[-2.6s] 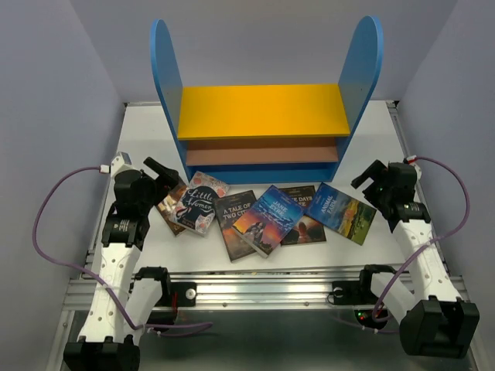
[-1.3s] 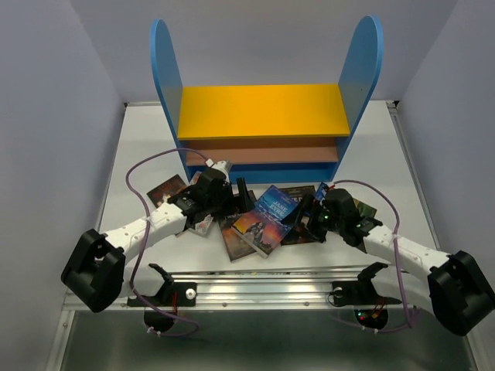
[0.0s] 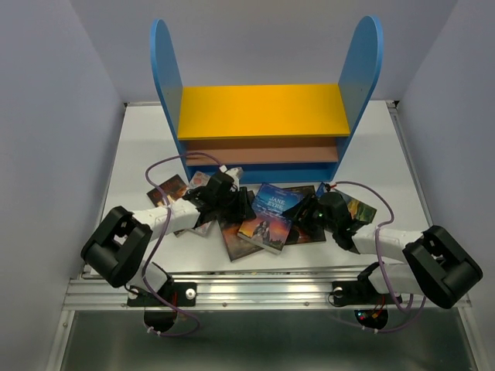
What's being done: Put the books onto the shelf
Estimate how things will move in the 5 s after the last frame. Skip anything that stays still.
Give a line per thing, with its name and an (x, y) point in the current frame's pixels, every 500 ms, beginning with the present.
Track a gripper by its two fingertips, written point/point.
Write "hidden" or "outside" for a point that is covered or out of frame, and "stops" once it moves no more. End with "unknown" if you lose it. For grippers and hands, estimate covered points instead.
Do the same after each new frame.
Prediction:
Jane Eyre book: (270, 218) (273, 215) (273, 208) (271, 193) (266, 187) (252, 174) (260, 150) (269, 126) (245, 101) (232, 99) (224, 103)
robot's left gripper: (248, 217)/(256, 217) (251, 218)/(260, 217) (252, 212)/(270, 213) (252, 200)/(265, 206) (257, 206)/(259, 207) (247, 194)/(252, 193) (268, 163)/(274, 161) (268, 146)/(273, 146) (255, 113)/(262, 109) (233, 106)/(238, 93) (238, 124)/(252, 99)
robot's right gripper: (280, 214)/(287, 220) (279, 214)/(282, 217) (280, 208)/(283, 209) (278, 191)/(281, 191) (274, 184)/(277, 184) (300, 155)/(321, 160) (307, 157)/(332, 162) (309, 156)/(334, 162) (308, 157)/(334, 162) (306, 158)/(331, 163) (284, 150)/(309, 149)

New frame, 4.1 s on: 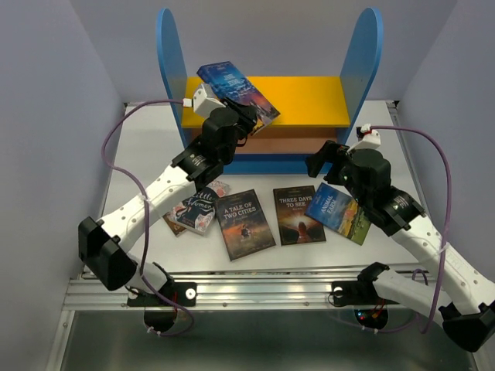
Jane Eyre book: (239, 97) (231, 100) (224, 104) (224, 107) (223, 107) (220, 105) stops
robot's left gripper: (247, 111)/(252, 106) (233, 112)/(242, 85) (239, 126)/(255, 103) (233, 138)/(255, 123) (191, 138)/(210, 120) (193, 140)/(212, 124) (191, 141)/(211, 125) (196, 166)/(216, 153) (214, 232)/(233, 223) (224, 235)/(240, 225) (227, 230)/(228, 229)
robot's right gripper: (308, 157)/(333, 162) (304, 158)/(329, 162) (277, 147)/(302, 144) (257, 134)/(276, 125) (246, 133)/(260, 123) (245, 124)/(254, 117) (244, 121)/(253, 113) (249, 125)/(270, 110) (273, 199)/(292, 191) (272, 199)/(291, 193) (273, 195)/(293, 189)

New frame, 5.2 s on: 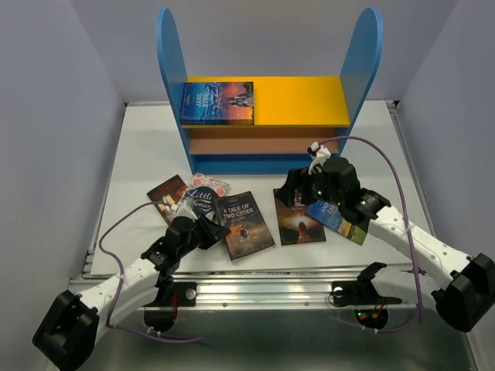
A Tale of Two Cities book: (244, 225) (240, 213) (252, 173) (253, 108) (243, 89) (229, 98) (232, 100) (229, 100) (223, 98) (219, 95) (218, 93)
robot's left gripper: (225, 231)/(228, 229) (224, 217)/(227, 216) (234, 183)/(236, 185) (245, 102)/(250, 101) (213, 84)/(216, 79) (217, 107)/(219, 101) (220, 116)/(221, 110) (222, 129)/(228, 106) (213, 126)/(221, 100) (215, 122)/(229, 99) (214, 123)/(230, 102)
robot's right gripper: (274, 195)/(295, 189) (284, 184)/(306, 181) (301, 169)/(327, 171) (306, 166)/(332, 169) (306, 166)/(332, 169) (287, 157)/(313, 157) (269, 127)/(285, 124) (270, 110)/(281, 109) (260, 100)/(271, 98) (256, 92)/(268, 88) (254, 89)/(268, 83)

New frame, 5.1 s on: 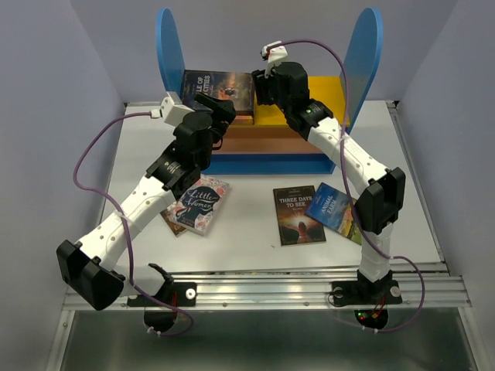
floral Little Women book: (200, 203) (200, 203) (200, 203) (200, 203) (200, 203) (200, 203) (200, 204) (203, 202) (206, 201) (215, 200) (224, 193)
robot's left gripper: (213, 123)/(230, 102) (212, 126)/(230, 107) (202, 136)/(223, 119) (195, 178)/(217, 165) (175, 206)/(193, 190) (167, 200)/(185, 184) (182, 199)/(189, 193) (186, 196)/(187, 194) (187, 195)/(188, 194) (195, 205)/(210, 193) (211, 203)/(223, 196)
robot's right gripper: (253, 88)/(268, 82) (254, 87)/(273, 79) (262, 86)/(281, 80) (275, 129)/(300, 121) (256, 214)/(273, 211) (217, 208)/(233, 212) (207, 201)/(222, 209) (207, 202)/(220, 209) (216, 207)/(217, 207) (230, 203)/(232, 203) (244, 191)/(246, 191)

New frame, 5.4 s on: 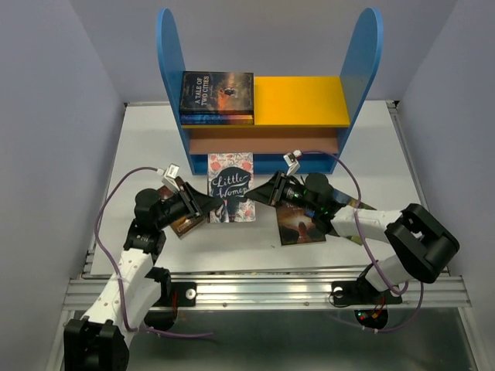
floral Little Women book: (231, 188) (240, 135) (248, 83) (227, 81) (217, 90) (217, 95) (217, 93) (216, 91) stops
robot's left gripper: (219, 201)/(221, 200) (217, 187)/(219, 187) (244, 101)/(248, 99) (219, 91)/(221, 84) (225, 103)/(226, 95) (227, 120)/(235, 93) (226, 117)/(238, 92) (228, 116)/(243, 93) (222, 114)/(237, 91) (215, 140)/(235, 122) (235, 203)/(256, 194)
robot's right gripper: (245, 195)/(246, 195) (263, 172)/(279, 173) (285, 169)/(308, 172) (287, 166)/(310, 168) (289, 166)/(312, 168) (267, 130)/(294, 128) (251, 115)/(277, 111) (250, 101)/(275, 96) (249, 95)/(274, 90) (254, 100)/(283, 95) (299, 174)/(326, 176)

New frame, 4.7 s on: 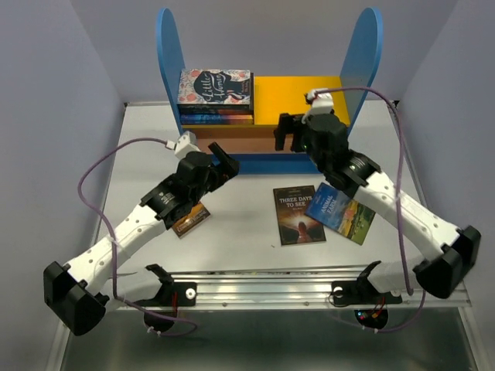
Animal Farm book: (341, 213) (341, 213) (341, 213) (339, 218) (331, 222) (320, 220) (311, 215) (308, 218) (300, 195) (296, 164) (244, 99)
robot's left gripper: (217, 177)/(238, 164) (244, 204)/(265, 196) (262, 216)/(283, 211) (282, 211)/(302, 207) (291, 216)/(311, 212) (298, 215)/(318, 210) (307, 218)/(316, 216) (303, 219)/(304, 219) (298, 208)/(299, 208) (292, 167)/(294, 167) (254, 98)/(256, 97)
robot's right gripper: (278, 130)/(306, 126) (320, 191)/(345, 200) (361, 188)/(378, 206) (350, 187)/(366, 203) (336, 199)/(348, 215) (329, 209)/(338, 221) (319, 217)/(326, 227) (322, 213)/(332, 224) (326, 205)/(338, 216) (327, 199)/(342, 211) (345, 162)/(363, 170)

